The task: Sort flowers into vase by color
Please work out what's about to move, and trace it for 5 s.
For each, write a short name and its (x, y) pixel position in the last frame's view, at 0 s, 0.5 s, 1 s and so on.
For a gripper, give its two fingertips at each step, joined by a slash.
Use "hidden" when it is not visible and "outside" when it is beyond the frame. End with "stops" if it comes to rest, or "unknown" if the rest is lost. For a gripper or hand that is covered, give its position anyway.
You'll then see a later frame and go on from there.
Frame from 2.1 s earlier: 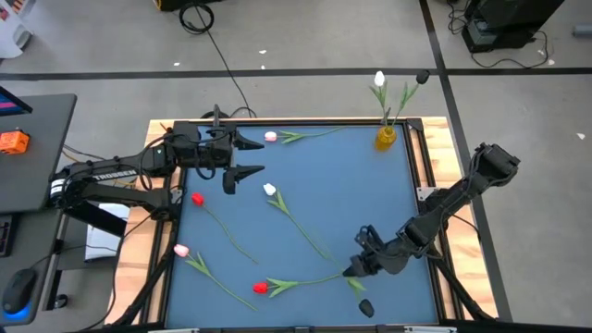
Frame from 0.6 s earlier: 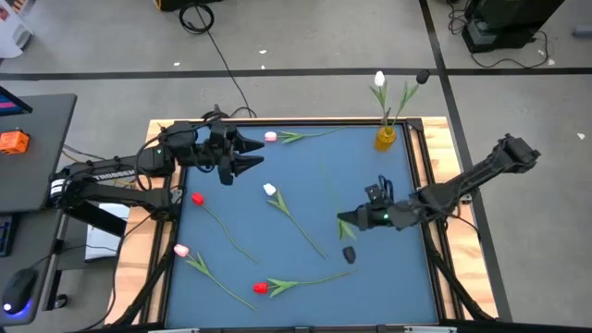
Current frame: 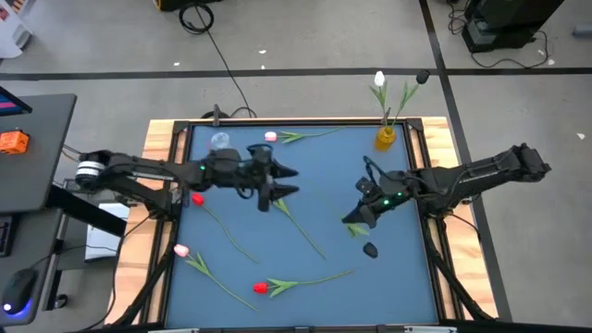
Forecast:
black tulip: (348, 221) (342, 220) (328, 223) (322, 215) (319, 208) (317, 201) (316, 199) (316, 198) (312, 193) (309, 190) (309, 182)
robot's left gripper: (298, 174)/(299, 189) (312, 177)/(314, 198) (319, 189)/(319, 210) (319, 186)/(316, 206) (321, 182)/(318, 197) (311, 178)/(307, 193) (309, 183)/(305, 195) (309, 185)/(307, 193) (305, 187)/(305, 187) (303, 194)/(303, 194) (315, 188)/(315, 188)
robot's right gripper: (343, 222)/(343, 221) (338, 220)/(338, 220) (323, 222)/(323, 222) (314, 211)/(315, 212) (314, 208)/(314, 209) (312, 198)/(312, 199) (311, 194)/(311, 195) (310, 191)/(310, 192) (310, 191)/(311, 193) (335, 155)/(336, 154) (355, 144)/(357, 141)

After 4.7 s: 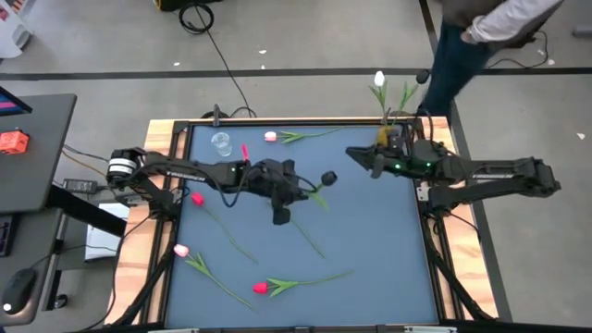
black tulip: (309, 191) (309, 176) (310, 161) (309, 153) (309, 154) (322, 149) (338, 148) (352, 150) (377, 129) (400, 105) (400, 101)
robot's left gripper: (307, 198)/(307, 198) (318, 173)/(318, 174) (319, 169)/(319, 169) (317, 172)/(317, 172) (316, 171)/(317, 173) (314, 167)/(315, 174) (292, 164)/(293, 174) (273, 173)/(272, 183) stops
robot's right gripper: (346, 150)/(347, 148) (349, 154)/(351, 151) (324, 155)/(325, 149) (306, 163)/(306, 156) (304, 155)/(304, 154) (315, 151)/(316, 150) (332, 149)/(333, 148) (345, 153)/(346, 152) (370, 131)/(372, 131) (400, 106)/(402, 106) (402, 89)/(404, 89)

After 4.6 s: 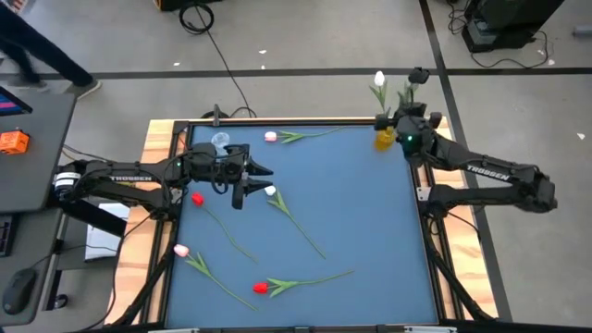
black tulip: (404, 100) (399, 102) (393, 103) (391, 110) (392, 118) stops
robot's right gripper: (401, 102)/(402, 102) (400, 89)/(401, 89) (384, 102)/(389, 101) (381, 118)/(388, 118) (384, 128)/(391, 129) (379, 143)/(386, 143) (367, 159)/(372, 160) (363, 170)/(368, 169) (343, 168)/(345, 166) (335, 179)/(338, 178) (340, 189)/(343, 188)

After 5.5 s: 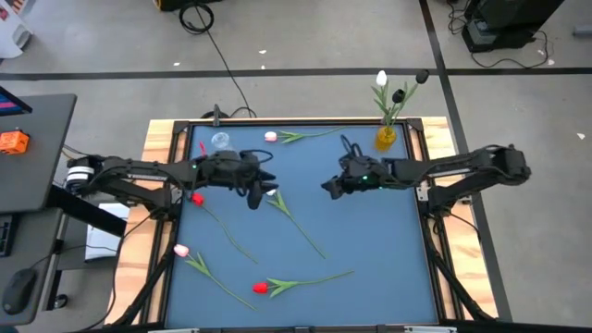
robot's left gripper: (275, 178)/(278, 186) (256, 198)/(260, 206) (242, 212)/(245, 220) (242, 211)/(246, 218) (253, 210)/(256, 217) (250, 214)/(253, 221) (250, 214)/(254, 221) (253, 211)/(256, 219) (252, 176)/(255, 184) (247, 171)/(251, 179) (248, 168)/(251, 177)
robot's right gripper: (321, 188)/(325, 186) (300, 203)/(304, 199) (302, 212)/(306, 206) (323, 223)/(327, 217) (297, 211)/(300, 204) (287, 210)/(290, 203) (286, 212)/(290, 205) (277, 201)/(280, 194) (265, 156)/(269, 149) (277, 186)/(281, 180) (281, 217)/(286, 209)

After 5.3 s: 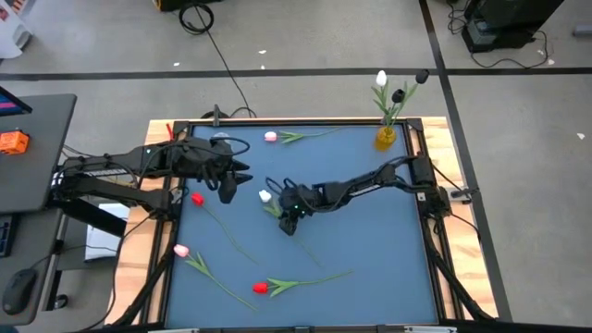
white tulip: (289, 227) (293, 212) (296, 197) (301, 174) (304, 146) (296, 142) (287, 139) (285, 144) (287, 155) (286, 156) (294, 146)
robot's left gripper: (248, 168)/(252, 177) (252, 164)/(255, 174) (253, 163)/(255, 174) (255, 161)/(258, 172) (267, 158)/(270, 168) (289, 159)/(290, 169) (290, 156)/(291, 162) (291, 164)/(292, 166) (289, 176)/(289, 176) stops
robot's right gripper: (282, 222)/(287, 213) (286, 215)/(286, 214) (294, 199)/(294, 199) (299, 171)/(299, 171) (299, 142)/(299, 142) (289, 134)/(289, 134) (286, 137)/(286, 137) (284, 141)/(284, 140) (297, 165)/(299, 154) (283, 175)/(284, 164) (284, 165)/(284, 162)

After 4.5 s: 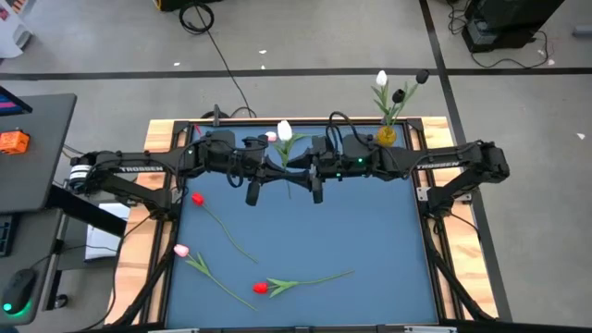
white tulip: (286, 156) (294, 146) (303, 136) (321, 132) (344, 135) (359, 130) (378, 118) (397, 107) (406, 99) (406, 98) (403, 103)
robot's left gripper: (289, 175)/(289, 175) (288, 177)/(288, 177) (285, 168)/(285, 175) (265, 163)/(264, 174) stops
robot's right gripper: (283, 175)/(284, 164) (284, 165)/(284, 162) (288, 151)/(288, 151) (318, 136)/(318, 136) (336, 145)/(337, 144) (353, 136)/(353, 136) (390, 108)/(390, 108) (400, 106)/(401, 106) (405, 97)/(405, 97) (404, 100)/(405, 100) (402, 104)/(405, 104)

